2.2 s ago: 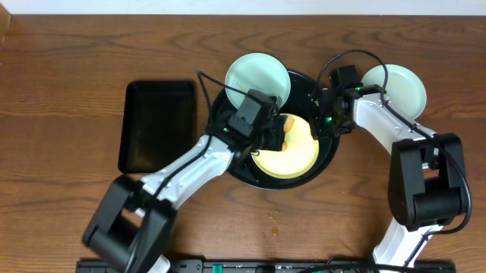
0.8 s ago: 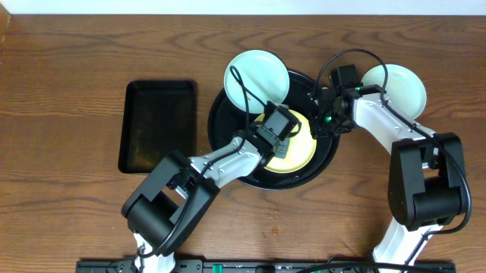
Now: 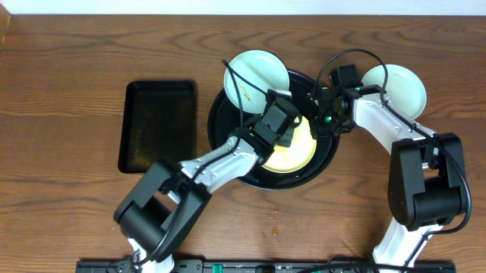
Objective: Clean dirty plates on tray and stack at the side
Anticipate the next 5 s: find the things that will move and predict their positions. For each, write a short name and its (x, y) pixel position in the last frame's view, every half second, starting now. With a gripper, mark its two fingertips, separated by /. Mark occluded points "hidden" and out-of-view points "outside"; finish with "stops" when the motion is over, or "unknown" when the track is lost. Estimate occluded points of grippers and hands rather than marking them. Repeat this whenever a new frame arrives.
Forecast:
yellow plate: (283, 141) (283, 141) (288, 135) (287, 123) (280, 107) (282, 107) (301, 102) (421, 69) (393, 93) stops
robot's left gripper: (281, 121)/(282, 121) (265, 135)/(267, 135) (230, 123)/(233, 124) (189, 138)/(191, 137) (190, 141)/(192, 140) stops
robot's right gripper: (312, 132)/(312, 132) (308, 131)/(315, 130) (309, 130)/(309, 130) (325, 93)/(325, 93) (297, 93)/(297, 93) (299, 91)/(299, 91) (332, 90)/(332, 90) (458, 80)/(458, 80) (415, 84)/(431, 93) (297, 63)/(315, 57) (283, 79)/(283, 79)

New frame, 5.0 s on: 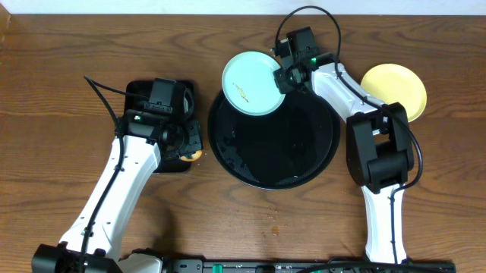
pale green plate: (254, 83) (271, 113) (274, 119) (275, 123) (274, 125) (273, 126) (273, 126) (273, 126) (273, 126) (273, 126) (274, 119)
green and yellow sponge: (191, 146) (191, 146) (234, 135) (260, 127) (262, 124) (267, 122) (269, 116) (262, 109) (262, 110) (265, 105) (238, 108)
robot's left gripper: (191, 144)/(193, 143) (191, 144)/(193, 143) (238, 113)/(239, 113) (262, 125)/(264, 126) (258, 123)/(260, 124) (271, 129)/(272, 129) (271, 102)/(273, 102) (262, 109)/(263, 110) (266, 121)/(268, 122) (271, 136)/(273, 137) (213, 80)/(215, 81)
robot's right gripper: (283, 79)/(283, 79) (302, 104)/(302, 104) (300, 126)/(312, 126) (303, 120)/(303, 120) (301, 118)/(301, 118) (301, 118)/(301, 118) (301, 118)/(301, 118) (301, 118)/(301, 118) (301, 118)/(301, 118) (299, 118)/(302, 118) (293, 117)/(302, 116)

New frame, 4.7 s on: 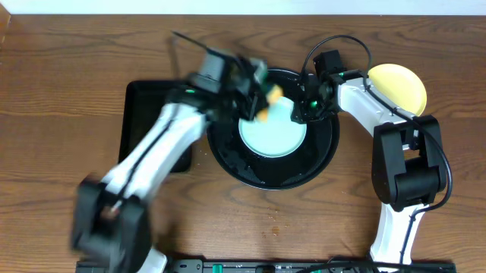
pale green plate: (273, 126) (275, 114) (277, 102) (277, 97) (300, 89) (357, 74) (400, 92) (393, 93) stops
green and yellow sponge: (266, 102) (220, 112) (175, 122) (156, 128) (156, 131) stops
robot's left gripper: (265, 94)/(266, 95) (192, 106)/(194, 106) (160, 121)/(162, 121) (153, 130)/(155, 129) (155, 132)/(156, 131) (146, 135)/(165, 128) (142, 136)/(169, 127) stops
robot's right gripper: (293, 118)/(303, 117) (299, 115)/(299, 115) (311, 84)/(311, 84) (294, 80)/(294, 80) (294, 81)/(294, 81) (402, 68)/(402, 68) (428, 84)/(447, 92) (373, 89)/(397, 106) (376, 89)/(400, 107) (411, 71)/(473, 71) (419, 153)/outside

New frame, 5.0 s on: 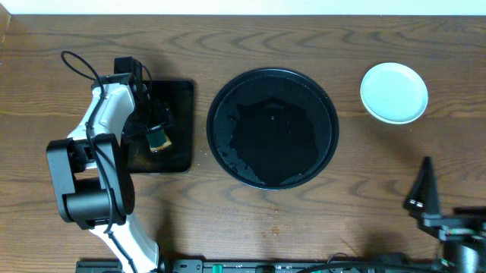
robot's left gripper: (141, 137)/(170, 126) (141, 137)/(170, 126) (141, 137)/(170, 126) (141, 137)/(170, 126) (138, 119)/(169, 109) (91, 126)/(139, 119) (92, 154)/(138, 151) (122, 149)/(157, 145) (131, 160)/(163, 152) stops
robot's right gripper: (424, 154)/outside (370, 145)/(416, 144) (355, 155)/(396, 155) stops

